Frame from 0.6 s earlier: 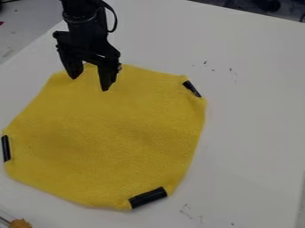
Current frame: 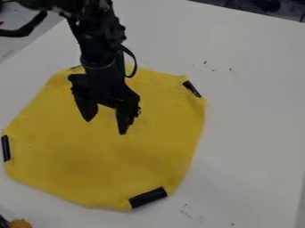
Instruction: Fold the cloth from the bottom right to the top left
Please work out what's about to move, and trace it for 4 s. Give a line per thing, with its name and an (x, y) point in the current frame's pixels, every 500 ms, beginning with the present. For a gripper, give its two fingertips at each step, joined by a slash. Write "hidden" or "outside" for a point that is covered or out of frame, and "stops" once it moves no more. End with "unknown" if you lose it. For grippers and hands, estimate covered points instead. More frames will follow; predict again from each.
yellow cloth with black taped corners: (108, 135) (108, 135) (108, 135) (108, 135) (105, 130) (101, 124) (98, 118) (97, 110) (90, 98)
black robot gripper: (88, 121)/(122, 134) (102, 153)/(139, 168) (117, 186)/(156, 202) (126, 205)/(163, 221) (129, 188)/(156, 199) (131, 164)/(147, 169) (126, 140)/(134, 143) (109, 119)/(115, 121) (93, 102)/(102, 106)

